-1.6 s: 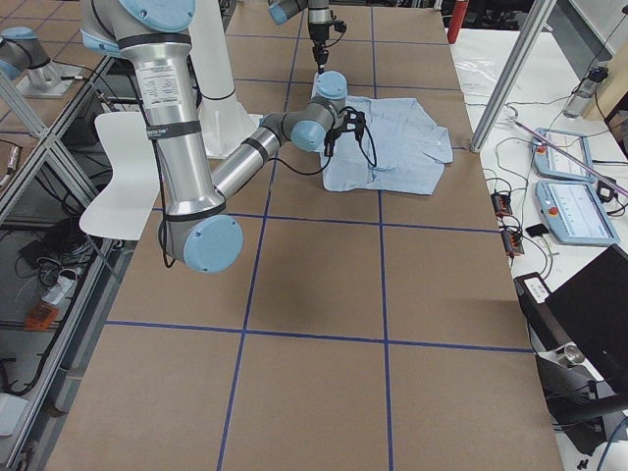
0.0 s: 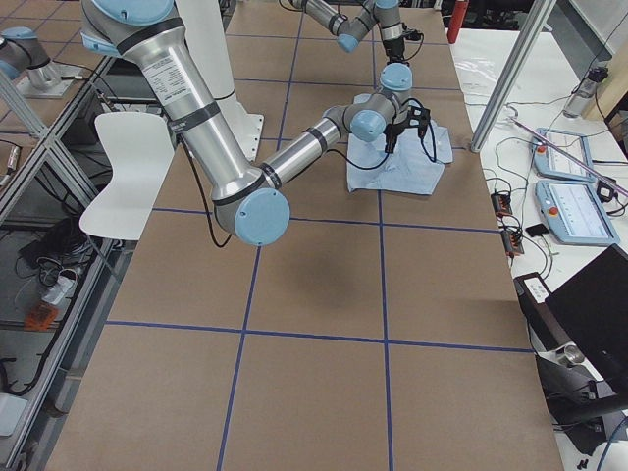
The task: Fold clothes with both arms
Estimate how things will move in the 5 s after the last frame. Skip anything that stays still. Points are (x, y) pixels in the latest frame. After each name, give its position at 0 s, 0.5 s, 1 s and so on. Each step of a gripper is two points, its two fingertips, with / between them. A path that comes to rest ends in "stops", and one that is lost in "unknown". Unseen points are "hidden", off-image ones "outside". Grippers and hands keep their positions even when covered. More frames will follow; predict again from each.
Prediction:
light blue shirt: (395, 145) (397, 145) (398, 144) (398, 145) (398, 146) (398, 146) (398, 146) (397, 147) (393, 152) (388, 156) (368, 162)
robot's right gripper: (391, 152)/(391, 152) (404, 153)/(404, 153) (413, 159)/(413, 159) (417, 158)/(416, 164) (409, 155)/(407, 176) (379, 172)/(378, 190) (371, 179)/(370, 192) (367, 182)/(367, 192) (363, 187)/(363, 188) (353, 192)/(353, 192) (313, 187)/(313, 187)

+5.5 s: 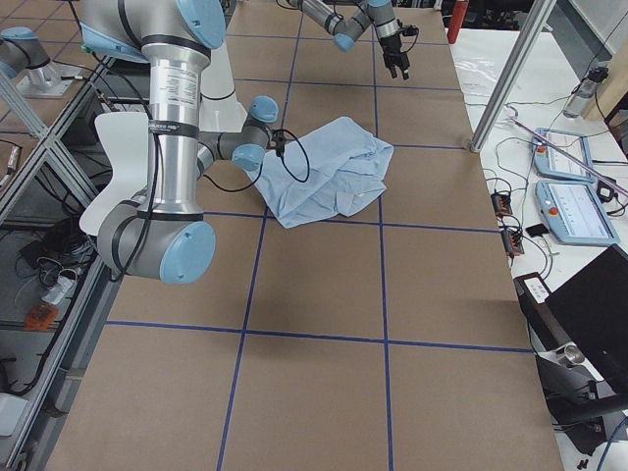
light blue shirt: (322, 172) (314, 173) (306, 175) (306, 175) (306, 175) (306, 175) (306, 175) (306, 175) (322, 168) (340, 160) (355, 154)
robot's left gripper: (395, 78)/(406, 80) (392, 82)/(402, 84) (377, 94)/(385, 96) (349, 109)/(356, 115) (334, 116)/(340, 125) (331, 122)/(335, 128) (331, 124)/(333, 127) (332, 123)/(333, 123) (348, 117)/(348, 117) (380, 112)/(381, 112) (414, 110)/(414, 110)
robot's right gripper: (245, 165)/(245, 165) (229, 158)/(230, 165) (269, 134)/(270, 155) (301, 113)/(302, 137) (305, 112)/(307, 136) (306, 113)/(307, 137) (308, 113)/(309, 138) (309, 115)/(310, 139) (310, 116)/(311, 140) (313, 121)/(314, 144) (316, 123)/(316, 147)

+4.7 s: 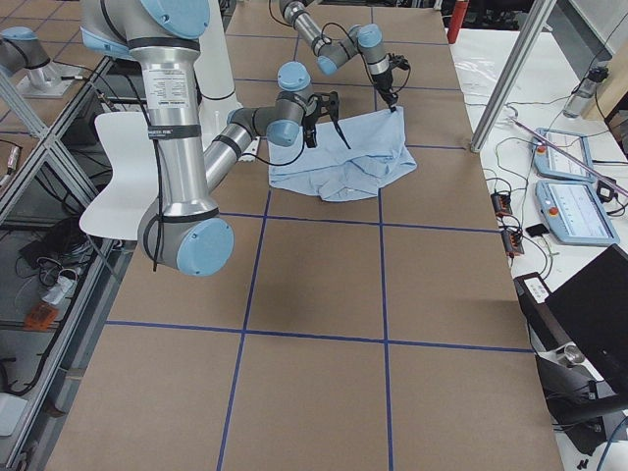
light blue shirt: (345, 158) (360, 152) (371, 148) stops
robot's left gripper: (393, 111)/(393, 111) (420, 108)/(420, 108) (423, 105)/(426, 107) (418, 95)/(425, 102) (392, 73)/(396, 76) (381, 65)/(384, 68) (381, 66)/(384, 69) (381, 67)/(384, 71) stops
robot's right gripper: (314, 121)/(315, 145) (317, 125)/(317, 148) (319, 128)/(319, 151) (323, 129)/(323, 151) (327, 127)/(329, 146) (332, 130)/(337, 145) (326, 134)/(332, 147) (325, 142)/(331, 153) (327, 147)/(333, 158) (333, 157)/(340, 168) (338, 162)/(347, 173)

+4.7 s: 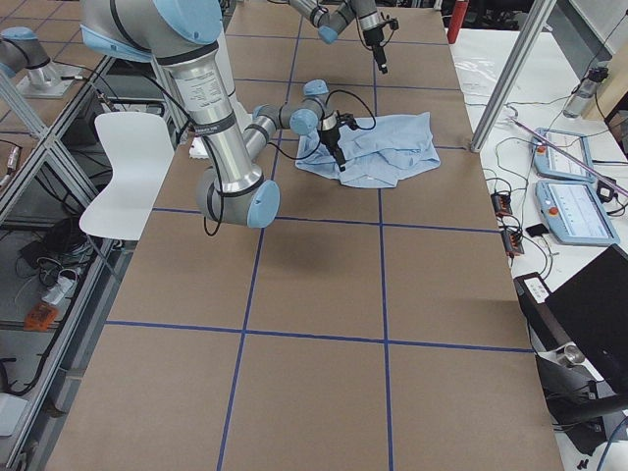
robot's right gripper: (335, 160)/(343, 171) (340, 164)/(348, 175) (342, 177)/(352, 188) (351, 177)/(360, 189) (363, 153)/(373, 166) (381, 141)/(390, 152) (380, 143)/(390, 153) (379, 148)/(389, 158) (388, 154)/(398, 163) (407, 171)/(419, 181) (416, 168)/(430, 180)

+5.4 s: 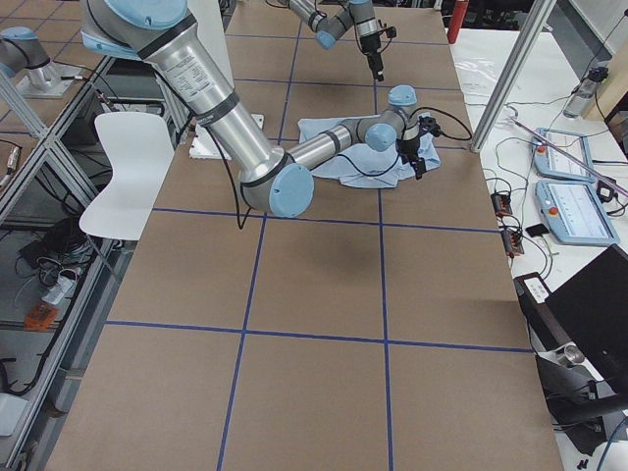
robot's left gripper: (375, 80)/(380, 82) (341, 92)/(347, 95) (303, 112)/(310, 118) (297, 117)/(303, 123) (299, 118)/(305, 123) (301, 121)/(306, 127) (303, 123)/(307, 126) (308, 122)/(308, 122) stops
robot's right gripper: (403, 164)/(416, 178) (365, 161)/(372, 180) (342, 156)/(344, 177) (338, 155)/(339, 176) (338, 156)/(340, 177) (338, 156)/(339, 177) (338, 157)/(339, 177) (336, 154)/(336, 175) (320, 146)/(314, 165) (312, 145)/(300, 161) (310, 149)/(297, 163)

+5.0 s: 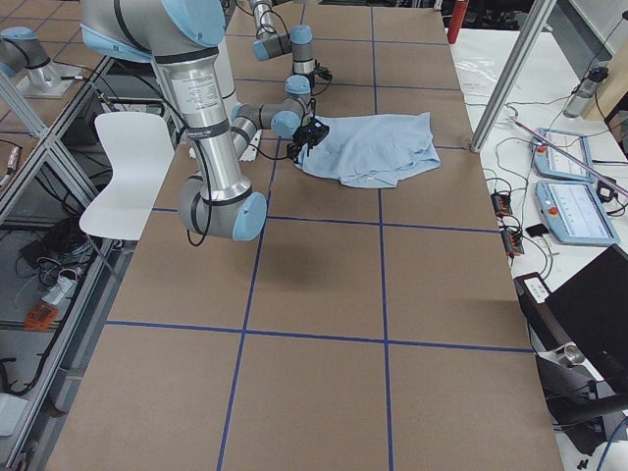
light blue shirt: (371, 149) (371, 149) (371, 149) (371, 149) (372, 149) (365, 148) (351, 147) (338, 145) (330, 145) stops
robot's left gripper: (308, 120)/(308, 120) (308, 120)/(309, 120) (309, 120)/(309, 120) (310, 119)/(310, 119) (311, 119)/(311, 119) (310, 115)/(310, 115) (300, 102)/(300, 102) (281, 89)/(281, 89) (277, 81)/(277, 81) (302, 83)/(303, 83) (326, 87)/(326, 87)
robot's right gripper: (310, 149)/(296, 163) (310, 153)/(296, 166) (309, 157)/(297, 168) (306, 158)/(299, 166) (303, 159)/(303, 159) (304, 145)/(303, 146) (293, 132)/(293, 132) (276, 113)/(276, 114) (281, 110)/(281, 110) (306, 109)/(306, 109) (328, 116)/(328, 117)

